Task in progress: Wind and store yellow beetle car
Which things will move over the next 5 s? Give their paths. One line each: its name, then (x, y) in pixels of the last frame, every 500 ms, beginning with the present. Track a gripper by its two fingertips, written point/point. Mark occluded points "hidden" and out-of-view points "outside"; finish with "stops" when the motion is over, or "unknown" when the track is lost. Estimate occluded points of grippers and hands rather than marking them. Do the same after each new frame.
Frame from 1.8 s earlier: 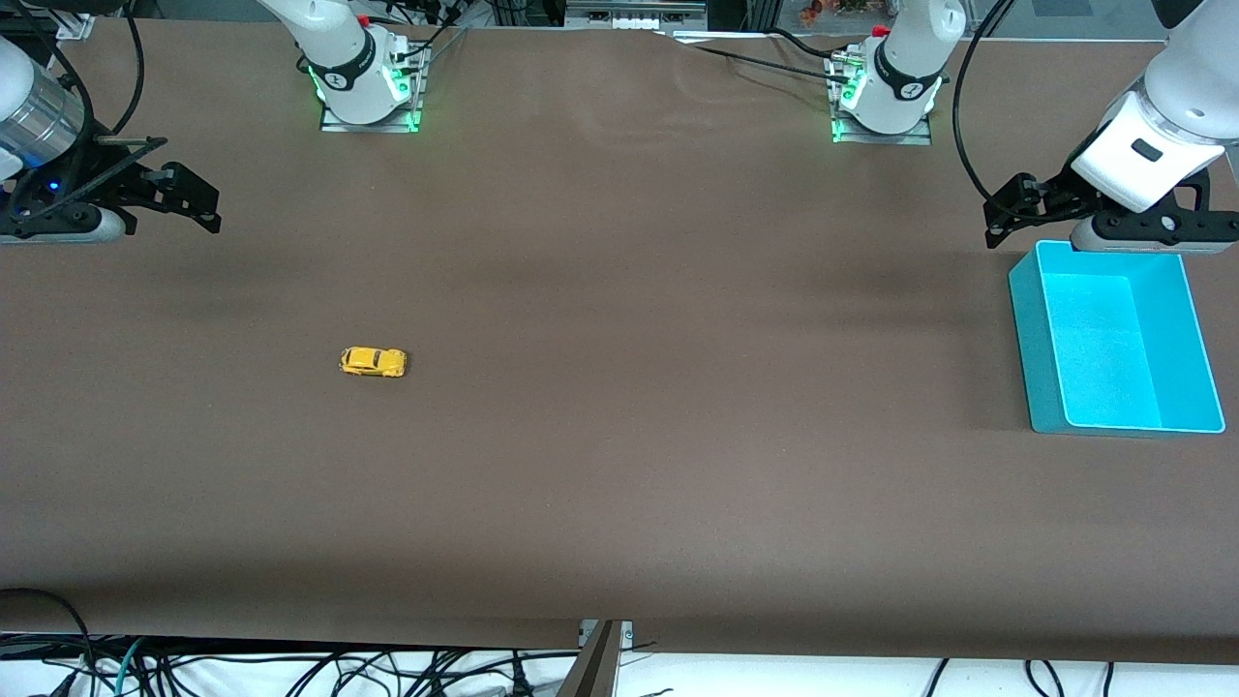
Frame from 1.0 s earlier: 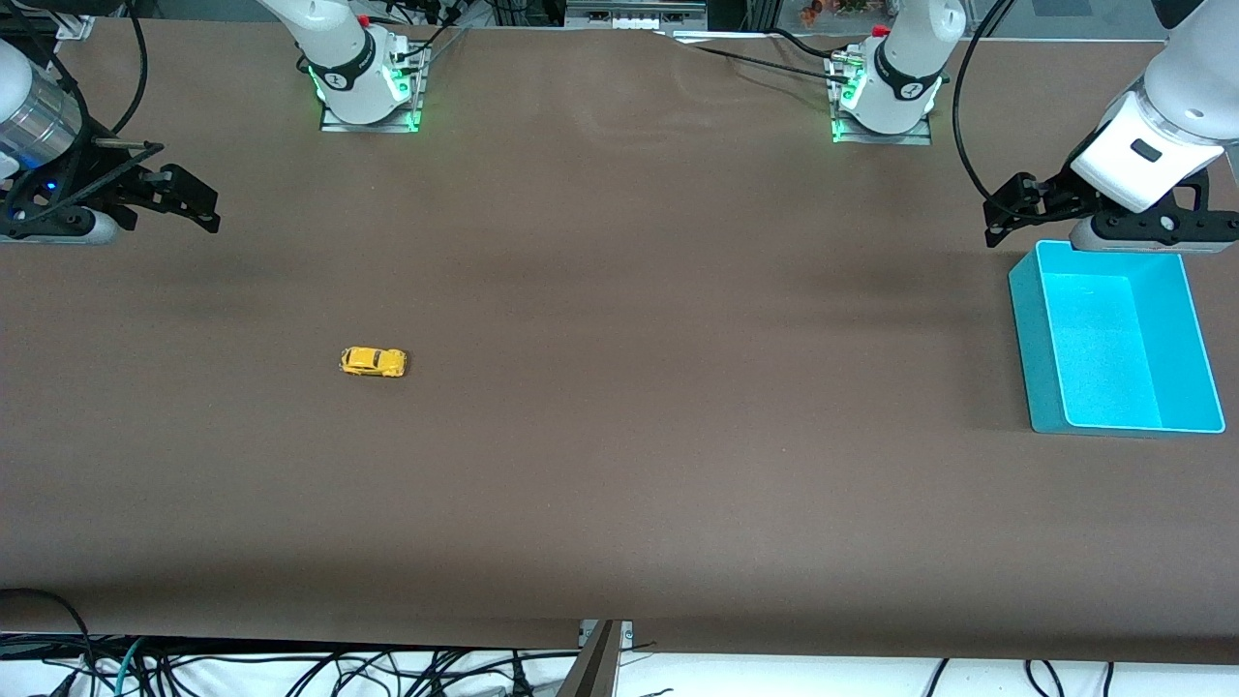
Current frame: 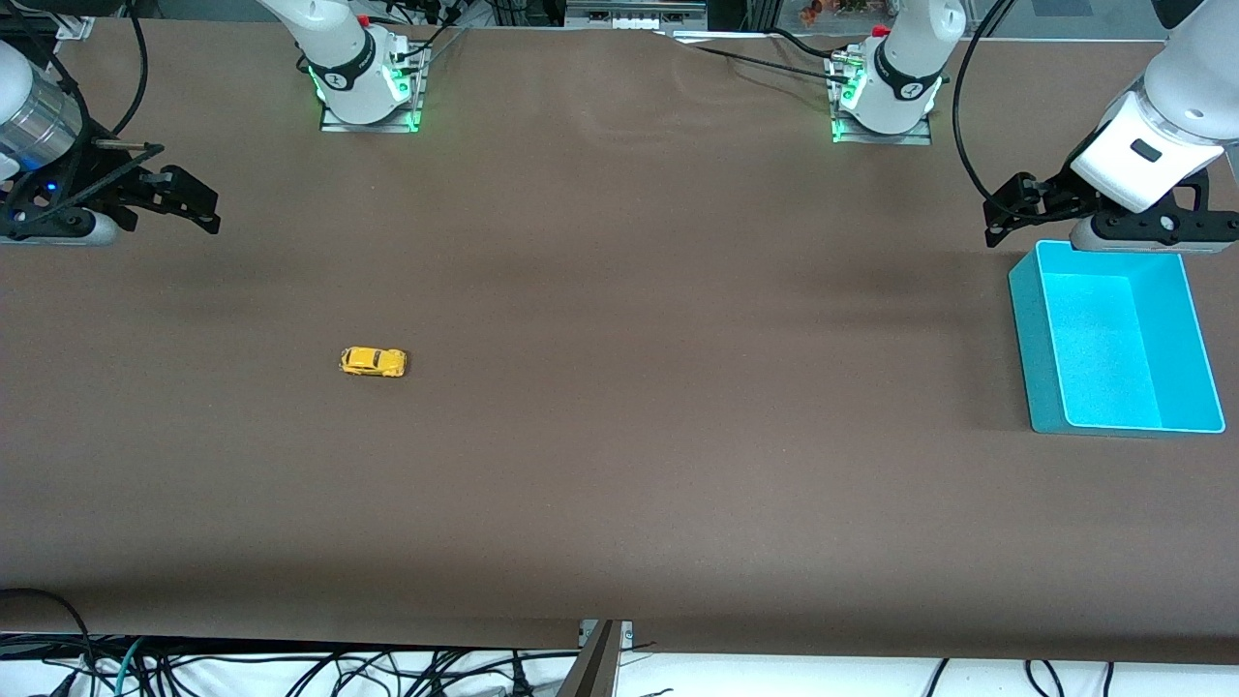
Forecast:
robot's right gripper: (137, 224)/(212, 226) (135, 224)/(211, 226) (135, 224)/(211, 226) (135, 225)/(211, 227) (134, 225)/(210, 227) (137, 227)/(212, 229) (136, 227)/(212, 229) (146, 225)/(223, 221) (153, 222)/(229, 216) (160, 227)/(236, 220) (192, 250)/(260, 227)

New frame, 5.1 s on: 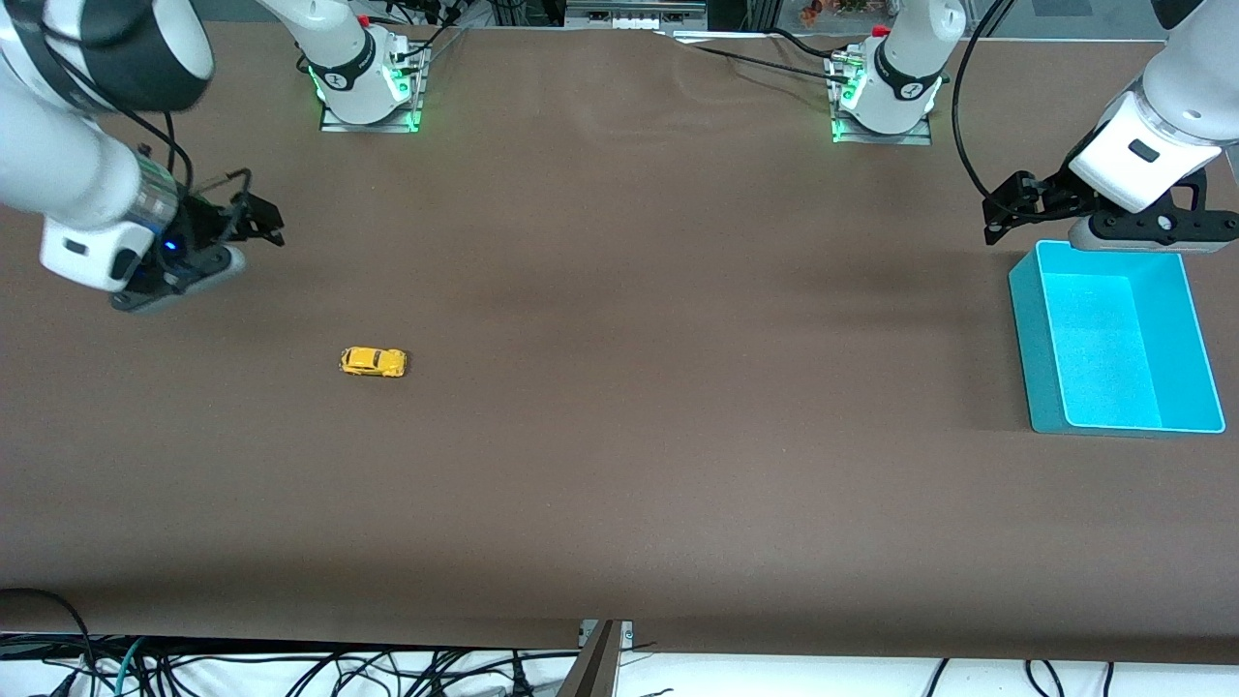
yellow beetle toy car: (374, 362) (374, 362) (374, 362) (374, 362) (377, 365) (374, 368) (356, 370) (316, 373) (290, 375) (296, 374) (401, 363)
robot's right gripper: (215, 271)/(278, 242) (308, 341)/(343, 293) (349, 370)/(364, 322) (363, 378)/(373, 340) (372, 374)/(376, 353) (371, 378)/(373, 357) (352, 380)/(355, 359) (308, 383)/(310, 362) (278, 385)/(280, 364) (290, 391)/(292, 362) (294, 407)/(300, 356)

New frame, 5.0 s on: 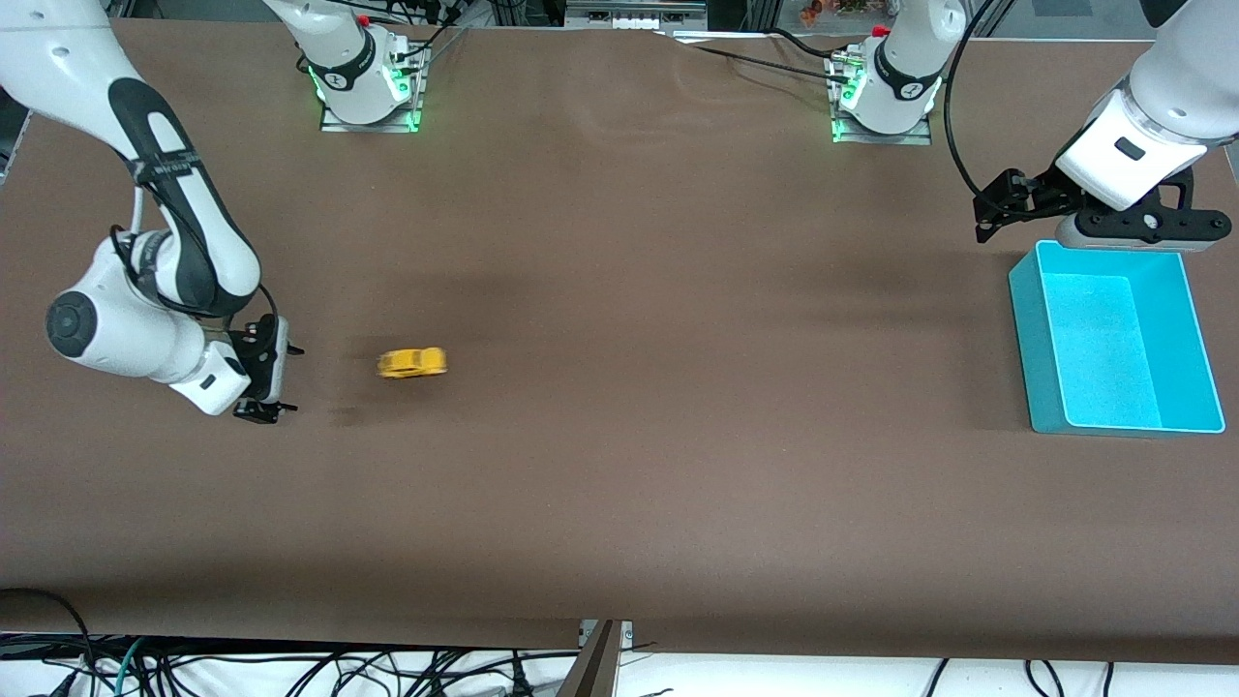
yellow beetle toy car: (412, 362) (687, 340) (840, 326) (976, 314) stops
robot's left gripper: (982, 235)/(1059, 238) (977, 234)/(1054, 238) (976, 234)/(1053, 237) (976, 233)/(1053, 237) (971, 226)/(1046, 229) (983, 222)/(1045, 246) (985, 246)/(1025, 288) (972, 266)/(996, 312) (979, 285)/(996, 331) stops
robot's right gripper: (291, 407)/(297, 355) (225, 376)/(242, 318) (199, 358)/(222, 298) (162, 329)/(196, 269) (137, 281)/(200, 237) (119, 210)/(200, 193) (111, 202)/(192, 189) (112, 205)/(192, 194) (104, 210)/(185, 200) stops

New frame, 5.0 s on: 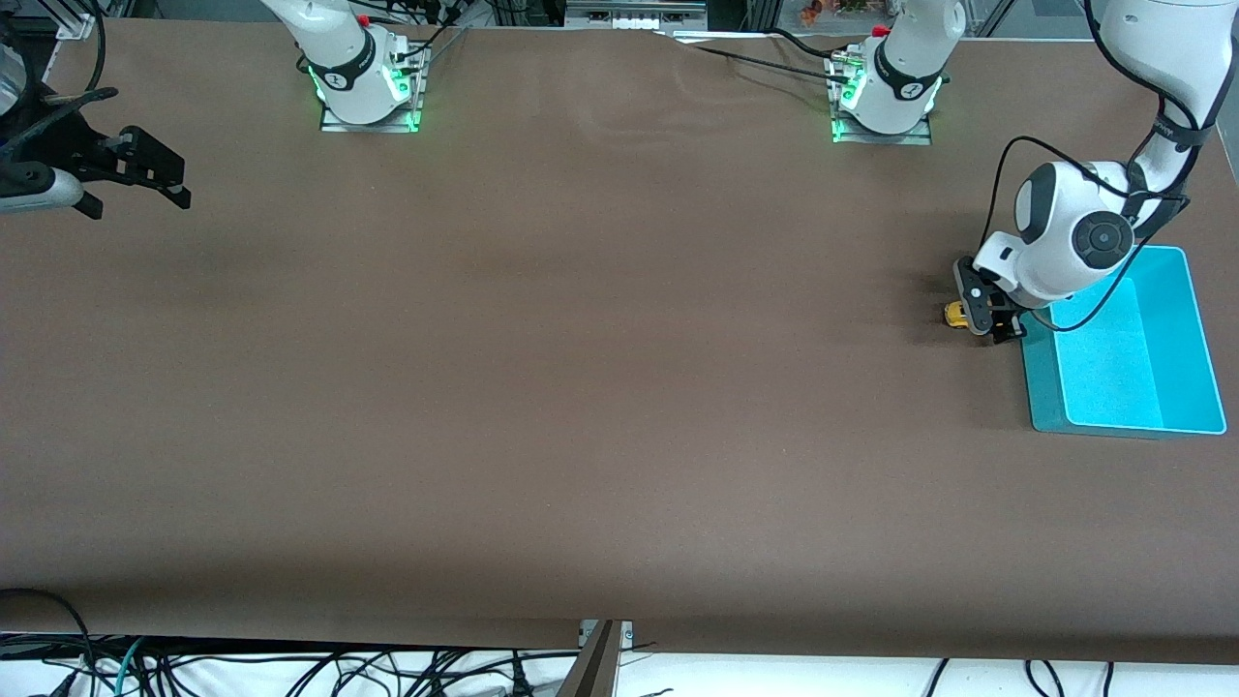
yellow beetle toy car: (976, 314) (970, 316) (1028, 313) (1087, 311) (1112, 315) (1100, 325) (1089, 336) (1088, 337) (1088, 337) (1088, 337) hidden
robot's left gripper: (976, 291)/(987, 331) (973, 304)/(978, 326) (969, 287)/(973, 312) (1079, 286)/(1087, 312) (1123, 310)/(1130, 335) (1108, 322)/(1113, 346) (1096, 322)/(1102, 355) (1129, 312)/(1140, 364) (1153, 291)/(1167, 352) (1092, 281)/(1117, 344) (1017, 266)/(1056, 326)

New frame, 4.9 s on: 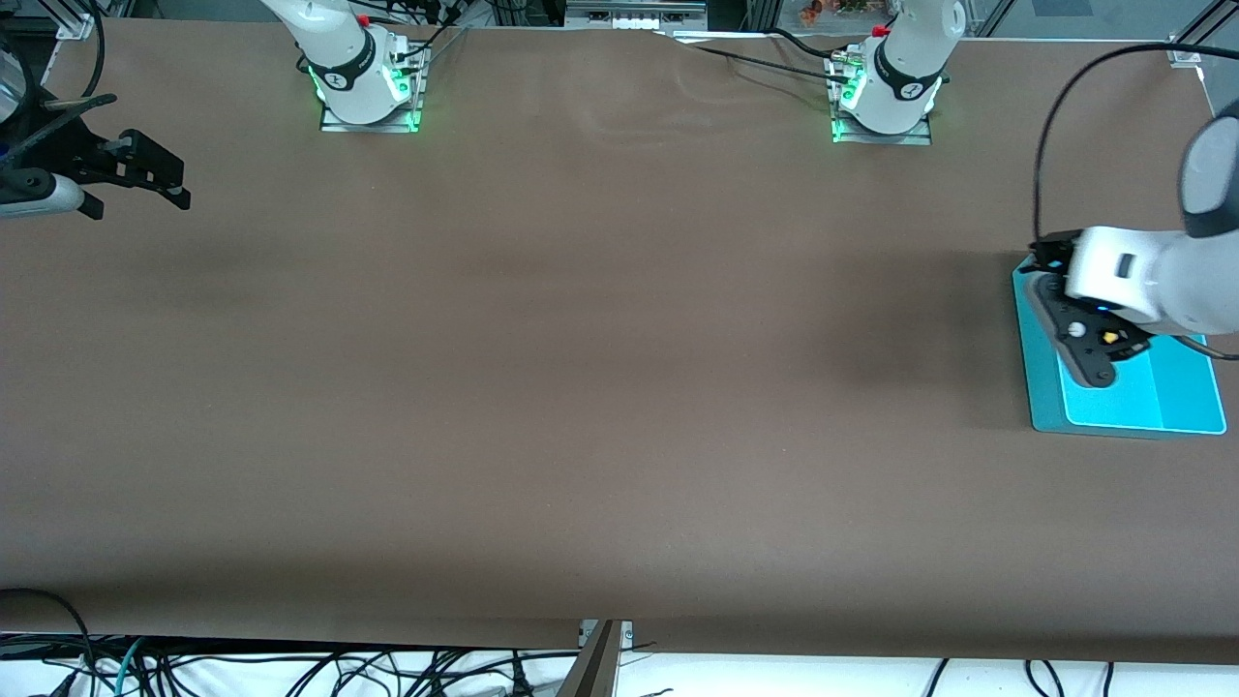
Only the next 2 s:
robot's left gripper: (1031, 269)/(1066, 331) (1019, 274)/(1086, 316) (1011, 267)/(1089, 282) (1001, 264)/(1078, 270) (1004, 264)/(1078, 268)

